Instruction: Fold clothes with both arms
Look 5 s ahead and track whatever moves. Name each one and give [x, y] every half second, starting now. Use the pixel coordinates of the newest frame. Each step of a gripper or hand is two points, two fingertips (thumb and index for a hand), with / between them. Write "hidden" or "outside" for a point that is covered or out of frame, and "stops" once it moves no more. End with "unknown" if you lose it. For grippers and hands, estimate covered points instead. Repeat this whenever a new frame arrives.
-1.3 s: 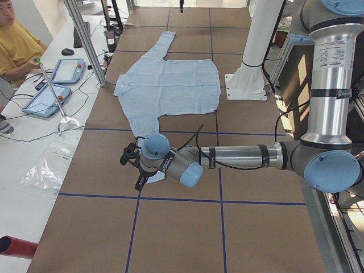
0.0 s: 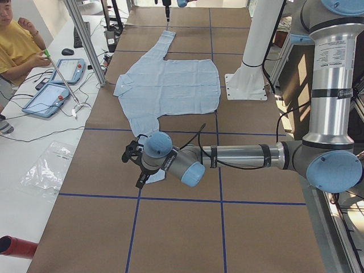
hand on the left: [20, 23]/[19, 20] [20, 22]/[20, 18] [21, 20]/[21, 15] [22, 19]/[22, 13] [20, 19]/[20, 13] [19, 20]/[18, 14] [18, 24]/[19, 16] stops
robot's left gripper: [142, 183]/[151, 166] [141, 182]/[151, 165] [140, 182]/[151, 165] [140, 181]/[151, 164] [140, 180]/[151, 163] [140, 180]/[151, 163] [140, 179]/[150, 162] [138, 176]/[149, 160] stops
robot's right gripper: [170, 21]/[169, 17] [166, 28]/[166, 24] [166, 31]/[165, 26] [166, 32]/[166, 27] [166, 33]/[166, 30] [165, 32]/[165, 32] [164, 31]/[164, 31] [163, 44]/[163, 44] [158, 65]/[158, 65] [152, 82]/[152, 82] [151, 86]/[152, 85]

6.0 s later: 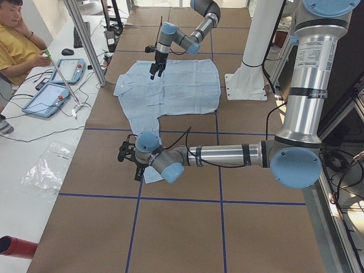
light blue shirt: [166, 97] [166, 97] [166, 97] [166, 97] [166, 97] [166, 97] [166, 94] [168, 91] [168, 88] stops
hand on the left: [19, 25]/[20, 16] [19, 25]/[20, 16] [19, 25]/[20, 16] [19, 25]/[20, 16] [19, 25]/[20, 16] [19, 25]/[20, 16] [16, 24]/[17, 16] [13, 23]/[13, 15] [10, 23]/[10, 16] [9, 24]/[8, 18] [9, 24]/[6, 20]
robot's left gripper: [141, 175]/[146, 159] [154, 176]/[157, 160] [160, 182]/[162, 168] [162, 180]/[164, 168] [163, 175]/[163, 173] [159, 160]/[159, 160] [145, 117]/[145, 117] [152, 77]/[152, 77] [161, 59]/[161, 59] [165, 60]/[163, 52] [171, 69]/[169, 57]
robot's right gripper: [153, 78]/[160, 76] [156, 75]/[162, 73] [156, 75]/[162, 72] [156, 74]/[163, 72] [156, 74]/[162, 72] [156, 73]/[162, 71] [157, 59]/[162, 57] [160, 44]/[162, 40] [162, 40]/[164, 36] [163, 40]/[165, 36] [175, 49]/[178, 46]

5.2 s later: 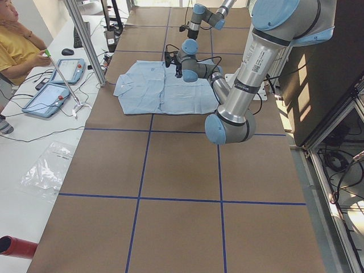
hand on the left: [9, 24]/[5, 21] [9, 25]/[6, 22] [10, 26]/[7, 22] [12, 27]/[8, 23] [13, 27]/[10, 23] [10, 25]/[7, 20] [7, 22]/[5, 17] [5, 20]/[3, 14] [5, 20]/[2, 13] stops
robot's left gripper: [176, 75]/[174, 62] [178, 80]/[177, 66] [176, 81]/[175, 68] [175, 81]/[174, 68] [175, 81]/[174, 68] [178, 84]/[176, 71] [201, 104]/[198, 92] [213, 113]/[209, 103] [216, 115]/[212, 106] [214, 112]/[213, 110] [216, 108]/[216, 108]
robot's right gripper: [186, 54]/[189, 51] [201, 60]/[205, 56] [203, 62]/[208, 58] [206, 63]/[210, 59] [208, 62]/[210, 61] [211, 61]/[211, 60] [215, 59]/[215, 59] stops

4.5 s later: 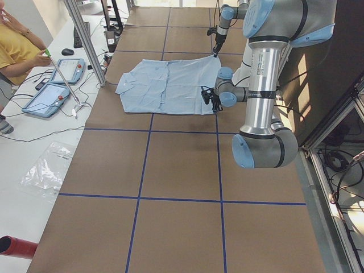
light blue shirt: [171, 87] [171, 86] [169, 86] [165, 85] [160, 86] [154, 86] [153, 86] stops
robot's left gripper: [214, 112]/[213, 110] [216, 107]/[216, 107] [218, 94]/[218, 94] [200, 87]/[200, 87] [175, 83]/[175, 83] [159, 87]/[159, 87] [144, 97]/[144, 97] [138, 103]/[138, 103] [135, 106]/[135, 106] [133, 108]/[133, 108] [133, 110]/[133, 110]
robot's right gripper: [215, 57]/[215, 57] [215, 56]/[215, 56] [213, 50]/[213, 50] [201, 45]/[201, 45] [185, 43]/[185, 43] [169, 42]/[169, 42] [155, 49]/[155, 49] [149, 54]/[149, 54] [145, 55]/[145, 55] stops

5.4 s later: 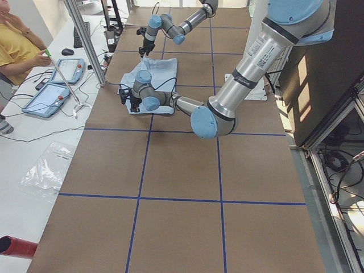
light blue shirt: [151, 87] [151, 87] [151, 87] [151, 87] [151, 87] [152, 87] [154, 87] [169, 82] [187, 75] [196, 72] [196, 72]
robot's left gripper: [132, 111]/[132, 110] [130, 109]/[129, 105] [126, 108]/[125, 104] [123, 106]/[122, 102] [121, 104]/[120, 100] [121, 106]/[120, 102] [121, 106]/[121, 102] [127, 98]/[126, 94] [158, 90]/[156, 85] [180, 91]/[178, 86] [192, 97]/[189, 92]
robot's right gripper: [143, 57]/[147, 56] [155, 55]/[160, 53] [168, 60]/[173, 57] [171, 60]/[176, 57] [174, 60]/[177, 58] [175, 60]/[175, 60] [183, 59]/[183, 59] [210, 55]/[210, 55] [234, 52]/[234, 52] [238, 55]/[240, 49] [216, 55]/[221, 49]

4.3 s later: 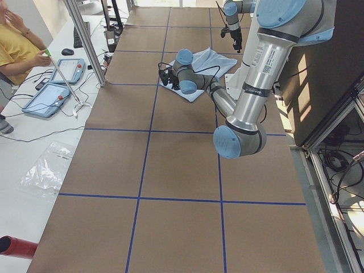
light blue shirt: [196, 72] [196, 72] [196, 72] [196, 72] [196, 72] [192, 74] [183, 80] [174, 86] stops
hand on the left: [8, 19]/[6, 11] [8, 19]/[6, 11] [8, 19]/[6, 11] [8, 19]/[6, 11] [8, 19]/[6, 11] [8, 19]/[6, 12] [10, 19]/[8, 12] [11, 19]/[10, 12] [14, 19]/[12, 13] [17, 19]/[15, 13] [21, 18]/[19, 11]
robot's left gripper: [171, 89]/[169, 84] [187, 95]/[184, 89] [196, 100]/[192, 94] [197, 101]/[194, 96] [196, 101]/[193, 96] [193, 100]/[192, 98] [172, 100]/[172, 100] [135, 102]/[135, 102] [132, 100]/[132, 95] [142, 104]/[142, 98] [145, 110]/[144, 104]
robot's right gripper: [239, 53]/[240, 50] [228, 55]/[233, 49] [205, 54]/[211, 50] [193, 57]/[199, 53] [192, 57]/[198, 53] [191, 57]/[197, 53] [191, 56]/[197, 52] [191, 57]/[197, 53] [189, 61]/[195, 57] [196, 71]/[198, 66] [203, 78]/[200, 71]

